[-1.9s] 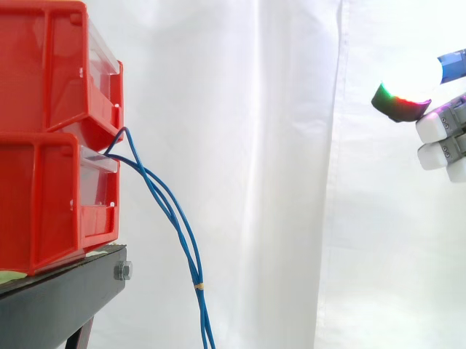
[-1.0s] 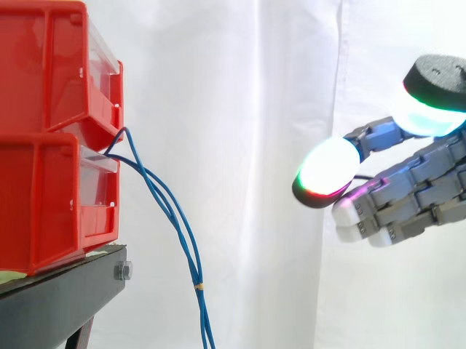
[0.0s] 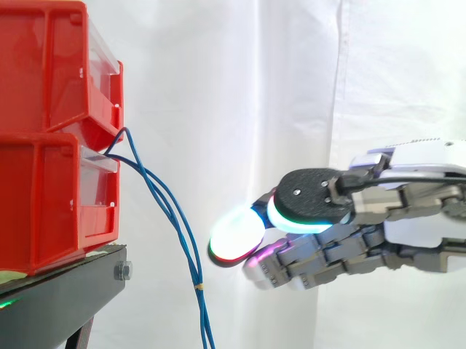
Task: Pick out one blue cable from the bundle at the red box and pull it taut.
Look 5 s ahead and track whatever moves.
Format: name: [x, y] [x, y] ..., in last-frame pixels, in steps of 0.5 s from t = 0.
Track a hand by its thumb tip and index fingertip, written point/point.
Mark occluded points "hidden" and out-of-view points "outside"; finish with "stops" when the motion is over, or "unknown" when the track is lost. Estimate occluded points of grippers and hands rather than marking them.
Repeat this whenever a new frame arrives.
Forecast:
blue cable: [187, 230] [182, 231] [169, 234] [181, 232] [183, 231] [183, 231] [191, 231] [194, 231] stops
blue cable: [179, 232] [175, 233] [163, 234] [172, 234] [173, 234] [174, 234] [182, 234] [184, 233] stops
kinked blue cable: [165, 209] [162, 212] [151, 214] [158, 214] [159, 214] [159, 214] [166, 213] stops
tan rubber band: [199, 286] [194, 291] [182, 294] [192, 294] [194, 294] [196, 294] [206, 290] [209, 288] [210, 286] [211, 286] hidden
five-fingered robot hand: [278, 212]/[232, 241] [204, 270]/[160, 289] [192, 276]/[144, 300] [193, 263]/[131, 297] [205, 280]/[139, 315] [212, 292]/[151, 321] [213, 294]/[166, 317] [214, 276]/[170, 316] [216, 253]/[172, 317] [215, 259]/[174, 318] [211, 288]/[174, 318]

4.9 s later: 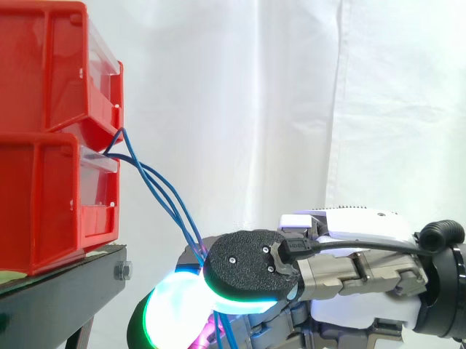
blue cable: [196, 231] [197, 232] [199, 232] [198, 233] [198, 234] [208, 233] [218, 229] [225, 220] [234, 210] [245, 204] [249, 205]
blue cable: [186, 234] [189, 235] [192, 235] [194, 235] [195, 236] [205, 234] [216, 230] [223, 220] [233, 211] [242, 205] [246, 205]
kinked blue cable: [169, 212] [173, 213] [177, 214] [179, 216] [181, 217] [190, 212] [199, 205] [206, 198] [215, 189] [225, 186] [229, 191]
tan rubber band: hidden hidden hidden hidden [226, 287] [235, 282] [245, 274] [248, 255] [253, 235] [264, 229] [272, 239]
five-fingered robot hand: [210, 288]/[173, 318] [215, 288]/[177, 317] [218, 285]/[180, 314] [215, 269]/[178, 305] [212, 253]/[177, 296] [223, 248]/[185, 288] [235, 241]/[195, 278] [237, 219]/[203, 259] [238, 199]/[210, 239] [246, 187]/[223, 232] [244, 180]/[232, 237]

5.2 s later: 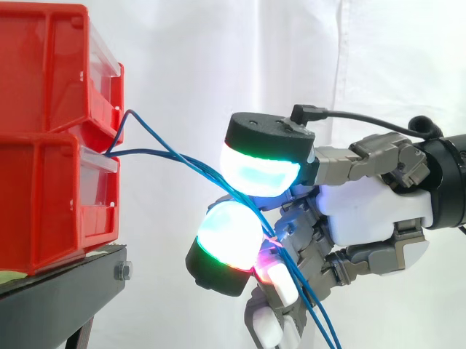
blue cable: [248, 204] [251, 203] [245, 207] [242, 212] [254, 205] [266, 198] [277, 191] [287, 187] [288, 183] [290, 182] [296, 177]
blue cable: [246, 204] [251, 205] [248, 210] [248, 217] [259, 210] [270, 202] [281, 195] [290, 190] [293, 188] [296, 187] [307, 181]
kinked blue cable: [230, 190] [232, 193] [235, 198] [235, 208] [248, 201] [261, 194] [274, 188] [276, 176] [277, 173] [283, 174] [280, 160]
tan rubber band: [272, 241] [275, 236] [281, 250] [282, 252] [294, 238] [305, 225] [316, 212] [319, 218] [320, 215] [323, 214] [328, 204]
five-fingered robot hand: [237, 174]/[232, 236] [241, 169]/[234, 233] [228, 173]/[223, 234] [234, 187]/[221, 238] [253, 186]/[233, 227] [273, 184]/[244, 215] [293, 183]/[256, 204] [298, 167]/[260, 204] [288, 160]/[264, 196] [301, 169]/[269, 192] [305, 154]/[269, 185]

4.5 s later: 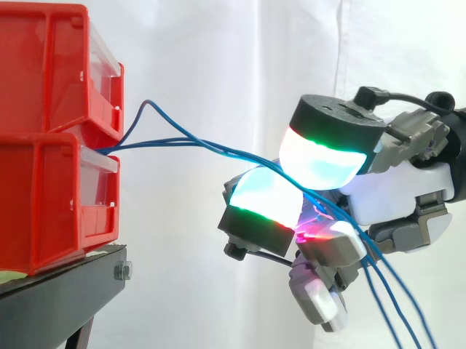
blue cable: [290, 182] [296, 177] [301, 172] [297, 169] [292, 166] [288, 164] [288, 155] [298, 160] stops
blue cable: [296, 187] [307, 181] [318, 174] [313, 175] [307, 176] [306, 168] [314, 170] [315, 173] [320, 172] [317, 170] [309, 166]
kinked blue cable: [283, 174] [280, 160] [277, 146] [287, 149] [296, 151] [299, 156] [264, 156] [247, 158] [251, 162] [253, 163] [254, 158]
tan rubber band: [323, 214] [328, 204] [332, 195] [321, 189] [310, 184] hidden hidden [321, 174] [328, 172] stops
five-fingered robot hand: [301, 169]/[269, 192] [305, 154]/[269, 185] [309, 140]/[268, 177] [295, 137]/[258, 171] [281, 134]/[248, 165] [280, 141]/[247, 161] [286, 127]/[249, 159] [264, 111]/[248, 163] [254, 126]/[251, 166] [261, 124]/[253, 166] [264, 127]/[254, 166]

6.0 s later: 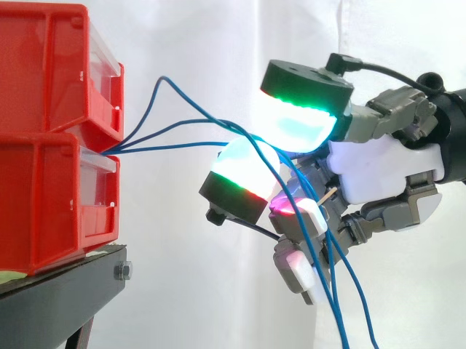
blue cable: [282, 158] [288, 158] [294, 159] [296, 160] [299, 158] [301, 156] [300, 156] [299, 159] [288, 153] [301, 141] [310, 148]
blue cable: [294, 169] [300, 171] [307, 172] [309, 173] [309, 169] [295, 174] [293, 179] [288, 184] [267, 208] [288, 172] [284, 180]
kinked blue cable: [256, 145] [257, 145] [258, 144] [258, 148] [256, 150] [233, 181] [231, 187] [229, 188] [219, 193] [222, 185] [219, 191]
tan rubber band: [327, 196] [330, 189] [333, 182] [340, 183] [347, 185] hidden hidden [358, 216] [333, 255] [363, 204] [369, 206]
five-fingered robot hand: [275, 129]/[250, 160] [270, 124]/[249, 159] [264, 119]/[248, 159] [267, 126]/[253, 162] [275, 128]/[257, 162] [320, 173]/[257, 153] [323, 172]/[257, 156] [304, 163]/[257, 160] [325, 189]/[249, 151] [272, 102]/[236, 132] [261, 102]/[243, 140]

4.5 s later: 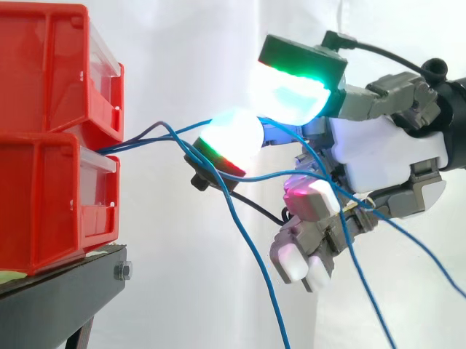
blue cable: [301, 141] [310, 148] [293, 180] [285, 186] [289, 177] [296, 170] [304, 163] [320, 151] [309, 147] [295, 152] [293, 160]
blue cable: [288, 172] [284, 180] [282, 220] [271, 231] [278, 207] [287, 194] [296, 182] [312, 160] [291, 178] [226, 210] [196, 219]
kinked blue cable: [222, 185] [219, 191] [218, 202] [221, 203] [234, 196] [240, 192] [243, 189] [239, 183] [228, 185] [167, 208] [145, 235]
tan rubber band: [363, 204] [369, 206] [360, 234] [352, 245] hidden hidden hidden hidden [354, 246] hidden hidden
five-fingered robot hand: [272, 102]/[236, 132] [261, 102]/[243, 140] [275, 153]/[255, 194] [261, 154]/[256, 213] [269, 151]/[256, 194] [275, 145]/[260, 183] [279, 136]/[263, 174] [278, 123]/[261, 158] [279, 120]/[262, 154] [283, 128]/[264, 161] [288, 141]/[270, 173]

